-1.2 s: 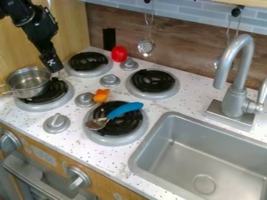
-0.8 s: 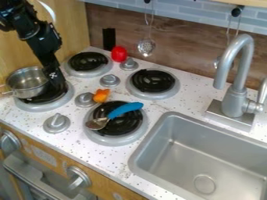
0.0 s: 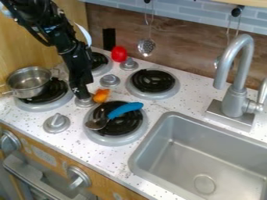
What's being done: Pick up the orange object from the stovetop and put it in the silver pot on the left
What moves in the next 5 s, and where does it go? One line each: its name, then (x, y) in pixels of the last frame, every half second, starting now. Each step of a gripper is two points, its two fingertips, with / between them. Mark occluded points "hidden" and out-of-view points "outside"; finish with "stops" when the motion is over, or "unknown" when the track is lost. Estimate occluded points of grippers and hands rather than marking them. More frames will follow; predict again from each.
orange toy: (101, 96) (102, 95) (105, 93) (106, 92) (107, 93) (86, 74) (64, 55) (42, 37) (33, 49) (27, 68) (25, 81)
black robot gripper: (83, 99)/(88, 91) (93, 105)/(100, 94) (99, 103)/(106, 92) (100, 102)/(106, 91) (102, 99)/(107, 92) (79, 80)/(85, 73) (57, 62)/(63, 54) (35, 43)/(40, 35) (26, 54)/(31, 47) (21, 74)/(26, 66) (19, 86)/(24, 78)

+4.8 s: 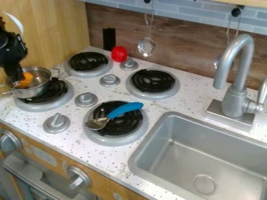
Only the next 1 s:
orange toy: (23, 80) (27, 83) (28, 84)
black robot gripper: (18, 86)/(23, 78) (21, 86)/(26, 78) (25, 68)/(31, 63)

